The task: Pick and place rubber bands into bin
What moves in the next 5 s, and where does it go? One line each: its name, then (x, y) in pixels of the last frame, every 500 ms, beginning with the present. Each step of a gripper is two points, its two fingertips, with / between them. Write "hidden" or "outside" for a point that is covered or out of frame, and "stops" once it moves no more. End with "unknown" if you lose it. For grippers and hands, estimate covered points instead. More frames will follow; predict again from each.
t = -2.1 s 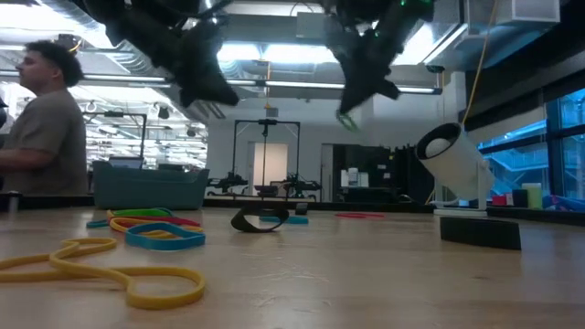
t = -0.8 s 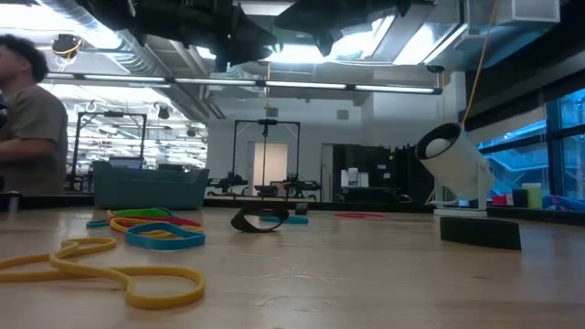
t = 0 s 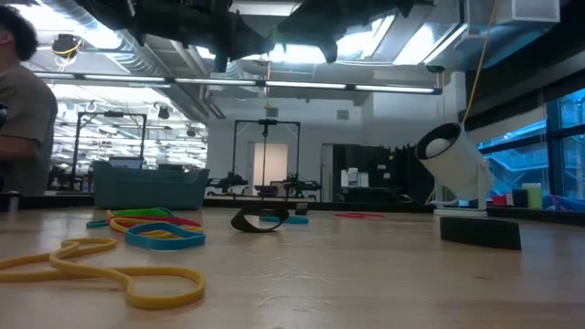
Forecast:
small green rubber band: (280, 47) (198, 117) (150, 164) hidden hidden hidden hidden hidden hidden hidden hidden
green rubber band: (141, 214) (141, 214) (141, 214) (141, 214) (141, 214) (141, 214) (141, 214) (141, 214) (141, 214) (141, 214) (152, 199)
robot's left gripper: (274, 48)/(274, 48) (202, 109)/(202, 109) (155, 159)/(155, 159) (146, 175)/(155, 173) (148, 142)/(157, 140) (155, 127)/(163, 123) (177, 115)/(184, 110) (197, 101)/(205, 93) (147, 171)/(158, 169) (149, 211)/(155, 213) (158, 201)/(159, 201)
robot's right gripper: (278, 30)/(280, 39) (286, 59)/(291, 74) (279, 75)/(285, 88) (278, 76)/(284, 89) (278, 76)/(284, 89) (307, 110)/(313, 117) (361, 146)/(361, 146) (425, 165)/(425, 165) (438, 151)/(438, 151) (440, 145)/(440, 146) (436, 140)/(436, 140)

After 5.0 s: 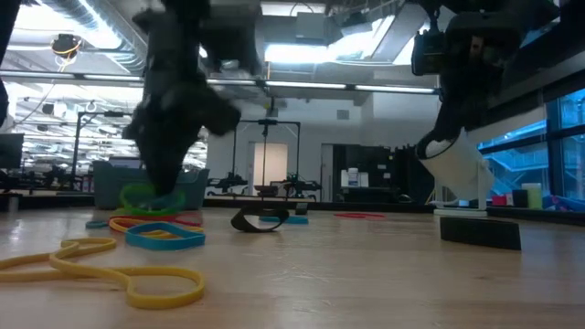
green rubber band: (152, 199) (165, 116) (176, 103) (197, 112) (217, 122) (204, 177) (186, 212) (180, 214) (181, 212) (187, 202) (196, 197)
thin teal rubber band: (131, 213) (160, 152) (171, 142) (195, 154) (213, 163) (202, 192) (192, 211) (196, 213) (196, 212) (198, 203) (201, 197)
robot's left gripper: (158, 201)/(159, 201) (170, 109)/(170, 109) (179, 94)/(179, 94) (200, 100)/(200, 100) (212, 119)/(212, 119) (220, 123)/(222, 122) (166, 188)/(177, 189) (179, 186)/(192, 185) (173, 218)/(183, 220) (194, 190)/(195, 190) (196, 190)/(201, 189)
robot's right gripper: (436, 140)/(436, 140) (416, 125)/(416, 126) (372, 96)/(372, 97) (272, 124)/(277, 134) (214, 142)/(227, 151) (228, 162)/(240, 170) (285, 201)/(296, 205) (320, 186)/(327, 192) (332, 192)/(337, 197) (341, 196)/(344, 200) (334, 192)/(337, 197)

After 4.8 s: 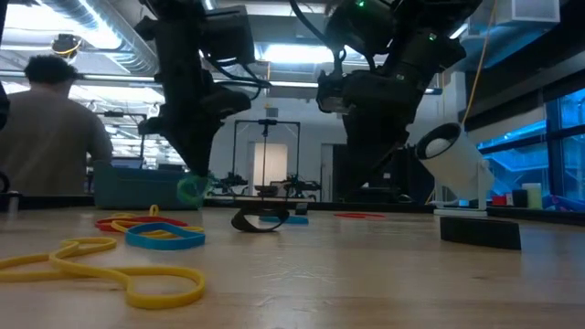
green rubber band: (194, 190) (200, 208) (203, 214) (204, 211) (216, 212) (224, 214) stops
thin teal rubber band: (198, 190) (206, 206) (207, 211) (201, 202) (180, 151) (158, 127) (151, 157) hidden hidden hidden hidden
robot's left gripper: (200, 177)/(202, 177) (193, 192)/(204, 191) (196, 205)/(204, 204) (194, 219)/(195, 219) (191, 131)/(191, 131) (155, 117)/(155, 117) (153, 153)/(154, 153) (145, 169)/(151, 169) (146, 137)/(153, 137) (167, 129)/(172, 128) (158, 182)/(169, 181)
robot's right gripper: (337, 194)/(341, 198) (333, 191)/(337, 196) (333, 191)/(337, 196) (334, 192)/(338, 197) (345, 200)/(345, 200) (339, 199)/(342, 200) (315, 185)/(324, 191) (317, 185)/(327, 191) (405, 170)/(406, 170) (470, 167)/(470, 167) (468, 153)/(468, 154)

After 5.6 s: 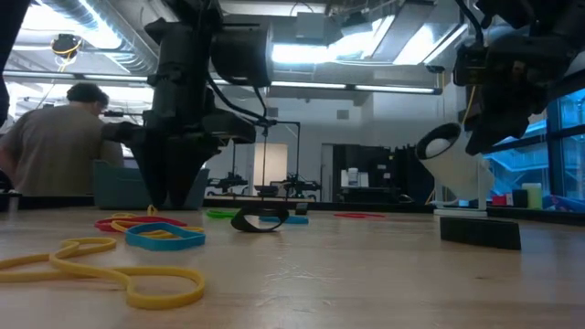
robot's left gripper: (159, 208)/(173, 209) (164, 206)/(179, 206) (153, 203)/(168, 204) (153, 217)/(157, 218) (186, 158)/(186, 158) (147, 160)/(154, 159) (133, 207)/(160, 207) (144, 220)/(171, 219) (147, 220)/(174, 219) (147, 220)/(173, 218) (150, 220)/(151, 220)
robot's right gripper: (469, 154)/(469, 154) (468, 153)/(468, 154) (466, 152)/(466, 153) (463, 149)/(463, 150) (460, 147)/(460, 148) (457, 146)/(457, 146) (456, 145)/(456, 145) (456, 144)/(456, 145) (431, 110)/(431, 112) (422, 87)/(421, 90) (422, 87)/(421, 90)

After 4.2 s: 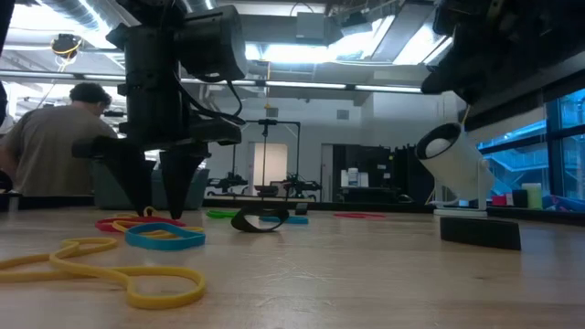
thin yellow rubber band: (136, 214) (135, 208) (133, 203) (147, 171) (150, 152) (155, 145) hidden hidden hidden hidden hidden
robot's left gripper: (147, 220)/(174, 219) (145, 220)/(167, 219) (154, 199)/(154, 198) (181, 109)/(181, 109) (166, 100)/(166, 100) (161, 116)/(161, 116) (150, 148)/(158, 147) (172, 128)/(180, 125) (198, 92)/(204, 87) (203, 73)/(209, 66) (206, 70)/(212, 63)
robot's right gripper: (423, 90)/(423, 93) (422, 87)/(421, 90) (422, 87)/(421, 90) (421, 88)/(420, 91) (412, 92)/(412, 94) (408, 94)/(409, 97) (405, 99)/(406, 101) stops

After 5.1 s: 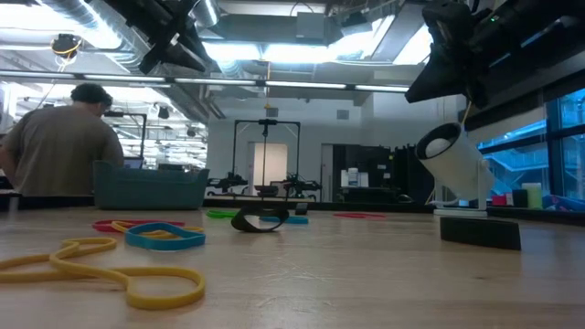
red rubber band: (359, 215) (359, 215) (359, 215) (359, 215) (359, 215) (358, 215) (300, 146) (225, 116) (180, 158) hidden hidden
robot's left gripper: (206, 71)/(212, 63) (207, 74)/(211, 69) (200, 74)/(200, 74) (171, 88)/(171, 88) (145, 83)/(145, 83) (130, 87)/(130, 86) (129, 83)/(129, 83) (130, 82)/(130, 82) (136, 74)/(136, 74) stops
robot's right gripper: (405, 99)/(406, 101) (405, 100)/(406, 101) (377, 120)/(377, 120) (350, 171)/(359, 173) (355, 216)/(366, 215) (362, 222)/(363, 222) (312, 149)/(312, 149) (226, 102)/(226, 102) (176, 135)/(176, 135) (175, 152)/(186, 161) (188, 100)/(194, 113)

